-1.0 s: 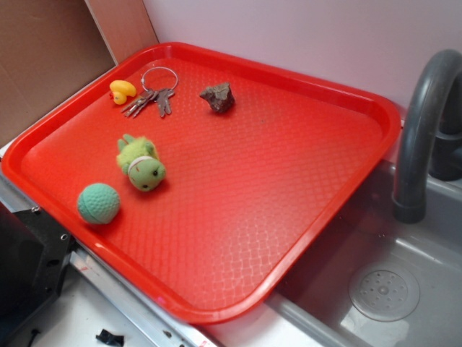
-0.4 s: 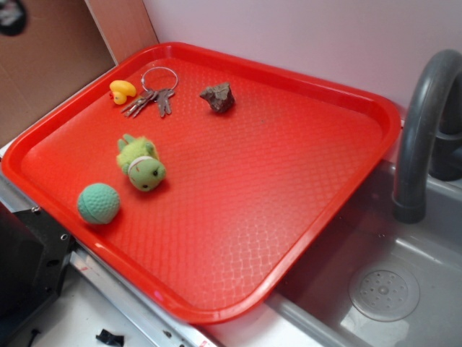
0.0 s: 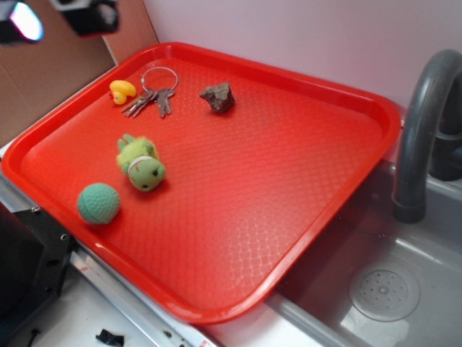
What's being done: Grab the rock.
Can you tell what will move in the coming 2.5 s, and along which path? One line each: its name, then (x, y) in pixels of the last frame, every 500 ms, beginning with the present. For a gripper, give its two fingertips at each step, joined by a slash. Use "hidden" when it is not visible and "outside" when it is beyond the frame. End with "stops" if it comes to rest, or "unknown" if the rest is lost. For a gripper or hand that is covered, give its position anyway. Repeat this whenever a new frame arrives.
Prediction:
brown rock: (219, 98) (220, 97) (221, 96) (223, 95) (217, 94) (172, 50)
robot's right gripper: (34, 24)/(96, 15) (133, 52)/(188, 39) (186, 75)/(236, 65) (207, 95)/(253, 91) (213, 97)/(252, 95) (173, 52)/(213, 57)

